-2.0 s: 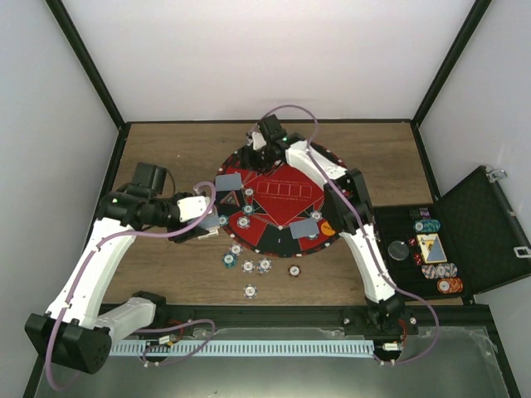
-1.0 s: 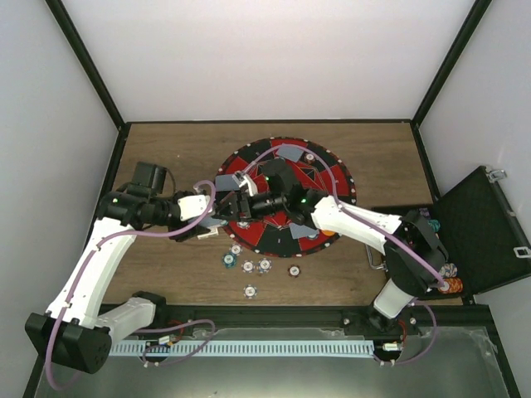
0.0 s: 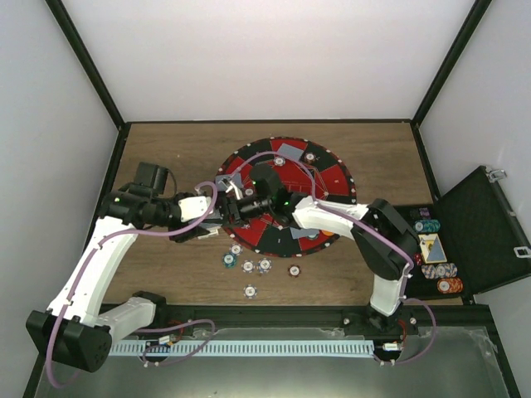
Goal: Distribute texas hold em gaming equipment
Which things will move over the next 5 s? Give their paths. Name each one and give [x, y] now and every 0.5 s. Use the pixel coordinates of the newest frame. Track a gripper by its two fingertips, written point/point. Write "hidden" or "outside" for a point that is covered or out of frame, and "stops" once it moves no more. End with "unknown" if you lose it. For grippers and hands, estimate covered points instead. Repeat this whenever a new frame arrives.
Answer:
blue-backed playing card: [212, 217] [214, 216] [217, 215] [223, 212] [255, 181] [289, 148] stops
robot's right gripper: [204, 219]/[212, 222] [213, 217]/[218, 217] [218, 214]/[222, 214] [223, 211]/[225, 211] [260, 188]/[260, 188] [288, 144]/[288, 144] [287, 141]/[298, 147] [292, 121]/[312, 127] [237, 210]/[252, 214] [216, 211]/[226, 215] [198, 215]/[207, 219]

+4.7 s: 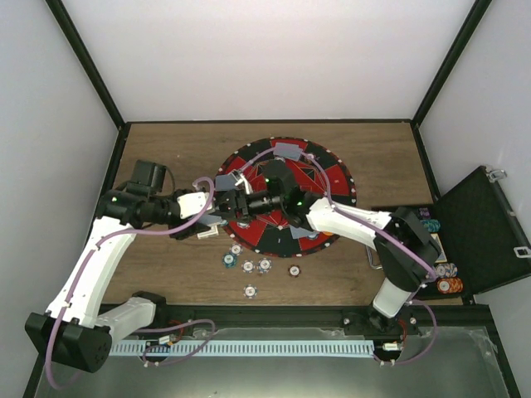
blue-backed playing card: [212, 216] [211, 215] [215, 215] [221, 212] [226, 211] [234, 211] [281, 205] [299, 224] [302, 230] stops
black-suit high number card: hidden hidden hidden hidden [211, 215] [211, 215] [203, 259] stops
robot's right gripper: [207, 212]/[217, 216] [198, 217]/[206, 221] [212, 212]/[216, 214] [220, 209]/[222, 209] [225, 208]/[228, 209] [235, 209]/[236, 209] [282, 203]/[282, 203] [300, 220]/[301, 221] [310, 216]/[323, 220] [252, 199]/[269, 204] [214, 214]/[227, 219]

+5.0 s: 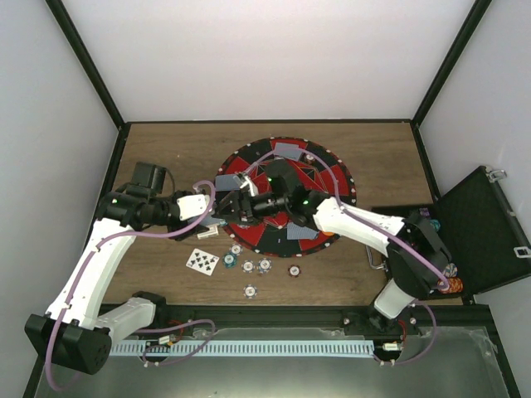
picture playing card: [211, 216] [211, 216] [215, 215] [223, 211] [238, 202] [263, 177] hidden hidden hidden [271, 186] [271, 186]
robot's right gripper: [212, 215]/[225, 220] [199, 220]/[210, 225] [211, 215]/[217, 219] [222, 210]/[224, 210] [240, 201]/[240, 201] [267, 170]/[267, 170] [275, 168]/[275, 168] [272, 187]/[277, 179] [260, 187]/[280, 166] [246, 172]/[265, 164] [222, 208]/[236, 208]

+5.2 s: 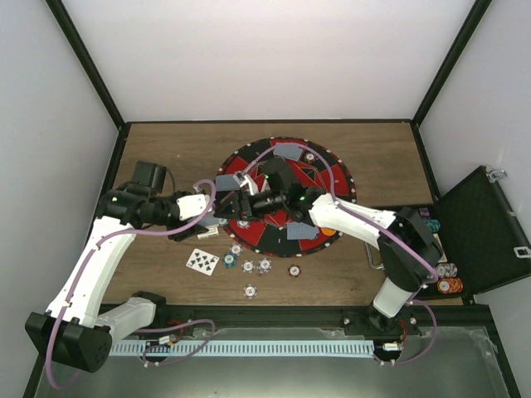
black-suit low number card: [207, 217] [209, 216] [211, 216] [216, 214] [227, 208] [241, 200] hidden hidden hidden [280, 187] [280, 187]
robot's right gripper: [214, 215]/[227, 216] [200, 214]/[210, 218] [206, 213]/[214, 217] [216, 210]/[220, 211] [226, 204]/[226, 204] [258, 174]/[258, 174] [280, 165]/[280, 165] [279, 176]/[279, 175] [270, 193]/[286, 172] [276, 151]/[304, 146] [228, 204]/[245, 204]

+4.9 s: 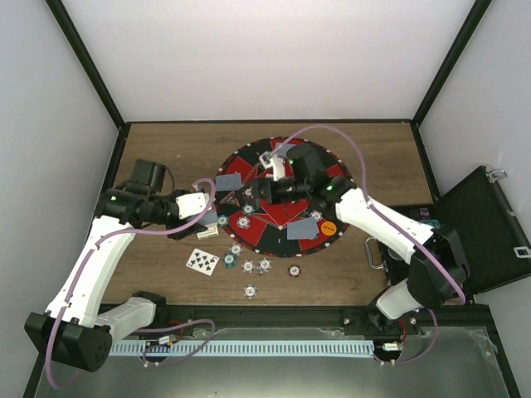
black-suit high number card: [206, 216] [207, 216] [212, 214] [219, 210] [225, 205] [242, 191] [278, 155] hidden hidden hidden [288, 189]
robot's right gripper: [236, 194]/[255, 192] [212, 214]/[228, 217] [199, 213]/[212, 218] [208, 212]/[218, 216] [218, 208]/[221, 209] [244, 195]/[244, 195] [291, 152]/[291, 152] [290, 165]/[290, 165] [285, 184]/[288, 181] [282, 202]/[297, 187] [258, 179]/[286, 170]

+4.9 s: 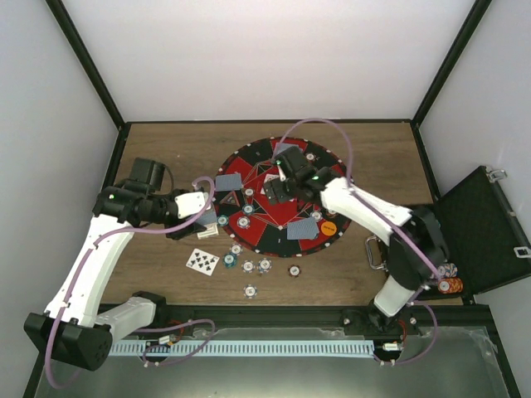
blue-backed playing card: [205, 215] [206, 214] [208, 213] [210, 214] [211, 215] [231, 205] [263, 188] [295, 172] [302, 172] [306, 174] [310, 176]
robot's right gripper: [267, 191]/[294, 179] [230, 203]/[250, 201] [214, 211]/[229, 214] [201, 219]/[214, 224] [207, 215]/[217, 220] [217, 211]/[221, 213] [227, 203]/[227, 203] [297, 171]/[297, 171] [312, 174]/[312, 174] [313, 169]/[327, 176] [271, 158]/[291, 164]

